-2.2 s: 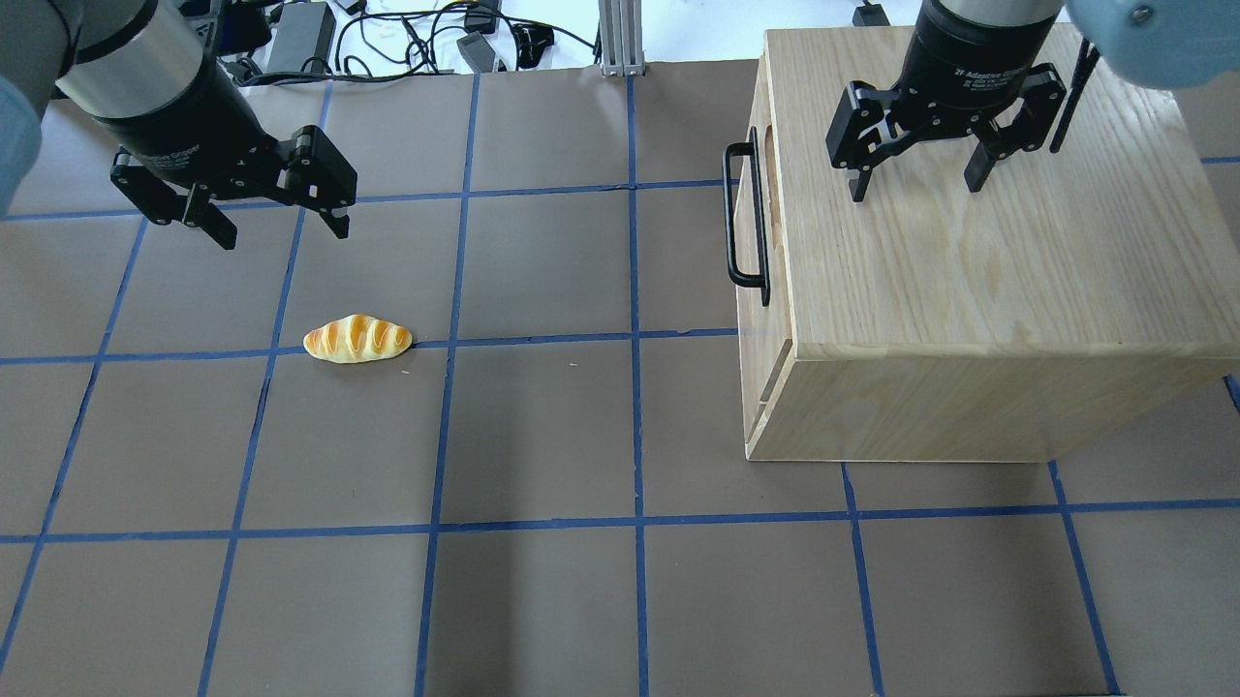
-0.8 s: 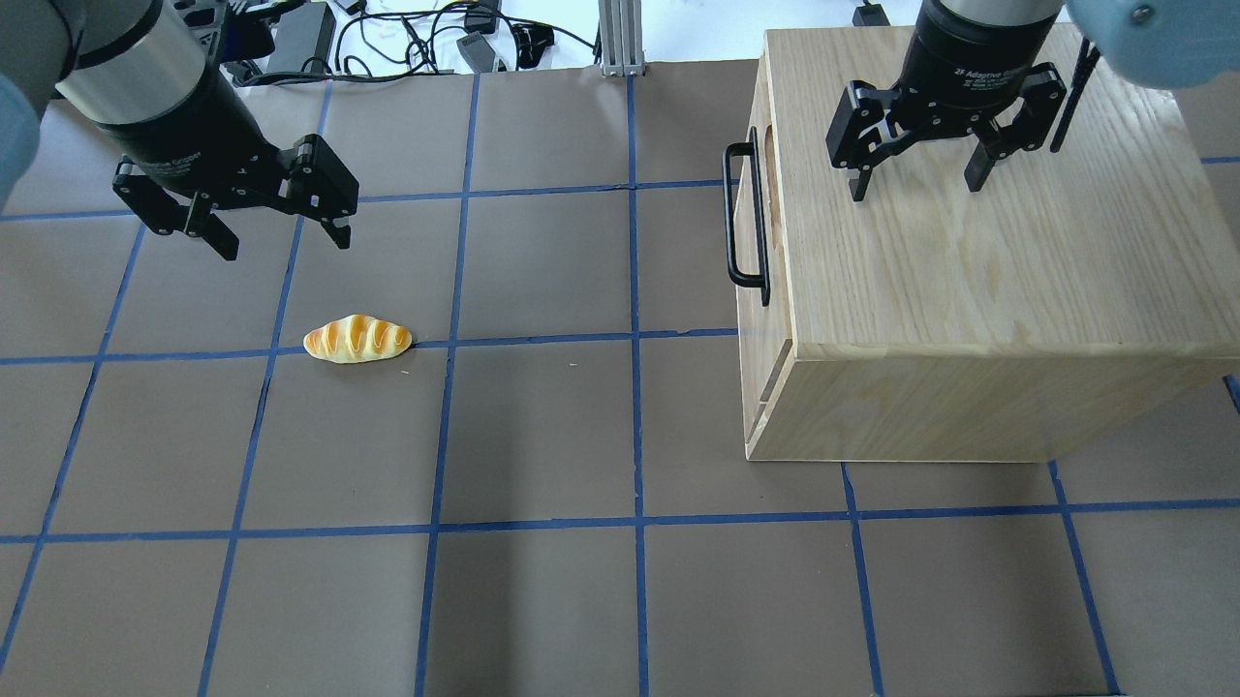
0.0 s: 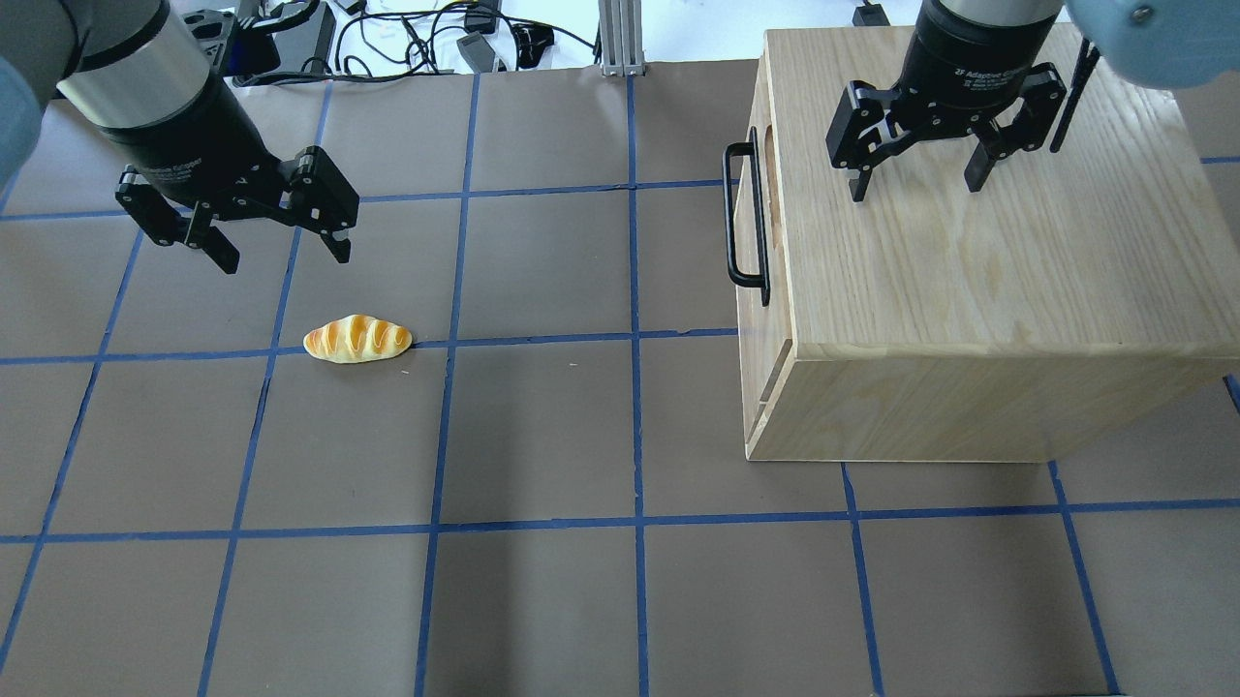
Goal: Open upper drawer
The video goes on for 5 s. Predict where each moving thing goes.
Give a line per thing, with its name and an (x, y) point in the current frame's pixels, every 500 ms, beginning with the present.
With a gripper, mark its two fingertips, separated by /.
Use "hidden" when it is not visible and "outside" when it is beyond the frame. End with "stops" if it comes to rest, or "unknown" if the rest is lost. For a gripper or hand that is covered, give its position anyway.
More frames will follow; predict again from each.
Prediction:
robot's left gripper: (238, 265)/(341, 255) (260, 245)/(361, 237) (327, 216)/(422, 202) (449, 190)/(537, 163) (559, 192)/(645, 156) (620, 209)/(702, 175) (650, 231)/(731, 198) (658, 239)/(738, 207) (659, 238)/(737, 207) (649, 228)/(727, 199) (641, 225)/(720, 197)

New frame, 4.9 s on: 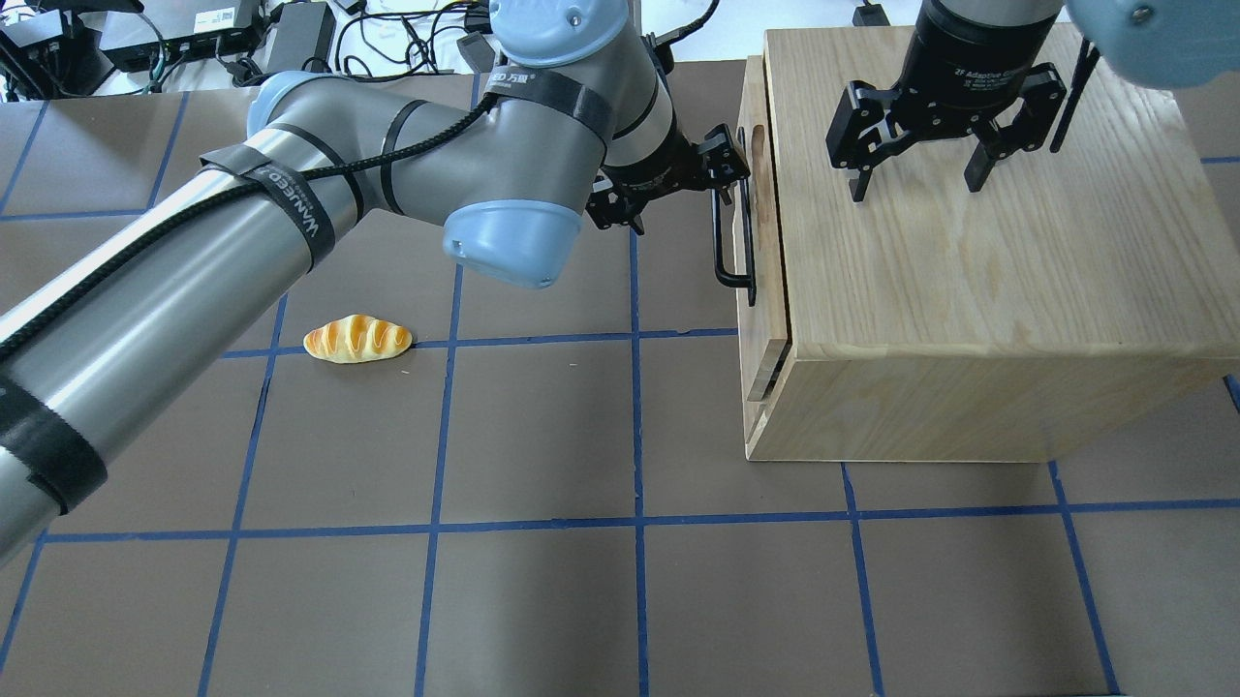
wooden upper drawer with black handle: (911, 232) (901, 232) (878, 228) (856, 225) (840, 225) (828, 225) (819, 223) (794, 223) (780, 222) stops
robot's left gripper: (642, 226)/(721, 198) (635, 223)/(713, 197) (613, 214)/(690, 189) (596, 205)/(673, 179) (579, 197)/(656, 170) (565, 193)/(643, 168) (560, 192)/(637, 169) (527, 191)/(605, 168) (518, 193)/(596, 170) (513, 192)/(593, 170) (496, 190)/(581, 166)

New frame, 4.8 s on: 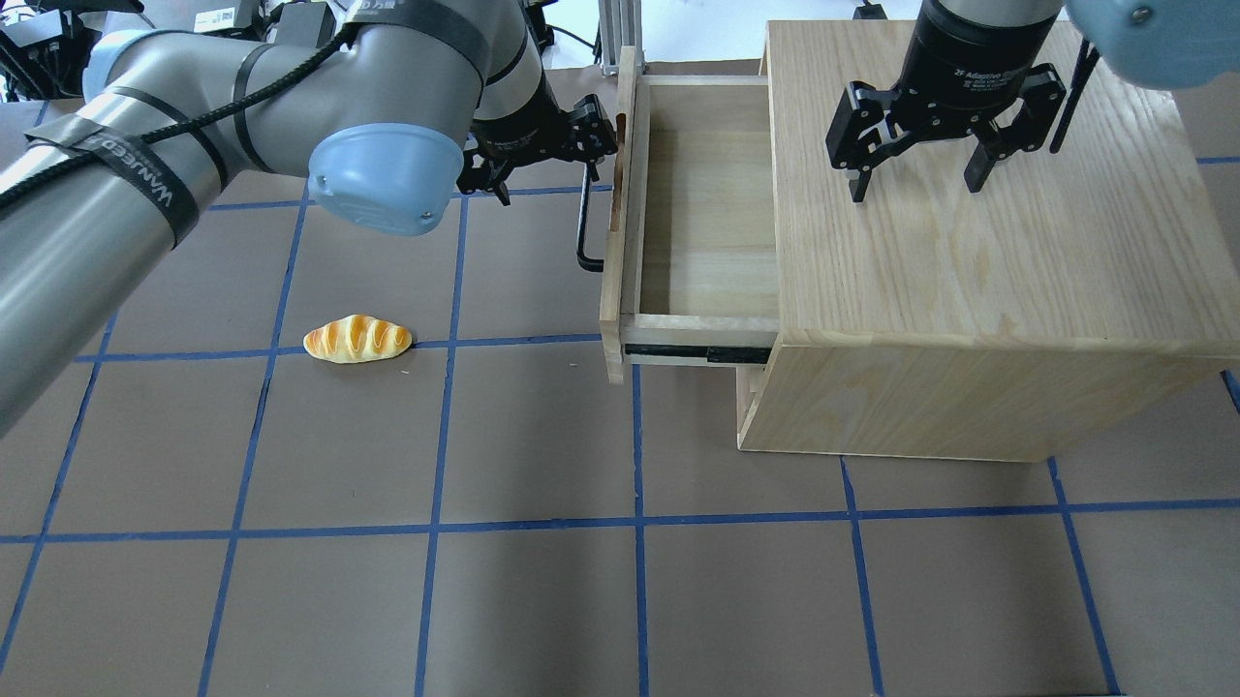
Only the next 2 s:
robot's left gripper: (508, 195)/(589, 173) (444, 162)/(534, 136) (293, 154)/(390, 133) (205, 191)/(308, 177) (208, 208)/(311, 194)

